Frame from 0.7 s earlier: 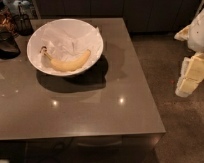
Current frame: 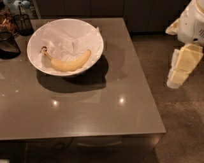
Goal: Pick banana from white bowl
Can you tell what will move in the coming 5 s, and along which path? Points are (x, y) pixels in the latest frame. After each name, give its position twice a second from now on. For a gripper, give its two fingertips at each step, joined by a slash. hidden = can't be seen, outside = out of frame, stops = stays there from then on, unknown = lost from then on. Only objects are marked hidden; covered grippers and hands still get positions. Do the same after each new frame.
robot gripper: (172, 86)/(166, 32) (162, 76)/(153, 23) (157, 71)/(148, 19) (139, 60)/(132, 14) (126, 54)/(119, 12) (115, 53)/(108, 13) (103, 54)/(98, 18) (97, 57)/(93, 21) (91, 59)/(88, 24) (86, 60)/(83, 26) (83, 61)/(80, 29)

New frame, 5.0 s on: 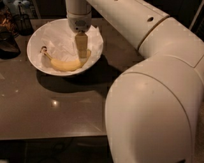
yellow banana: (68, 62) (68, 62) (68, 62) (68, 62) (68, 62) (67, 62) (67, 62) (66, 61) (66, 59) (65, 56) (63, 54)
white paper liner: (69, 48) (69, 48) (69, 48) (69, 48) (69, 48) (69, 50) (69, 52) (69, 53) (68, 51) (67, 49) (67, 49)
robot gripper: (83, 61)/(80, 29) (82, 64)/(79, 33) (80, 67)/(78, 37) (80, 69)/(78, 39) (79, 70)/(78, 45) (79, 70)/(78, 50) (78, 70)/(77, 56) (77, 70)/(77, 59) (76, 67)/(76, 57) (75, 65)/(75, 54) (75, 64)/(75, 53)

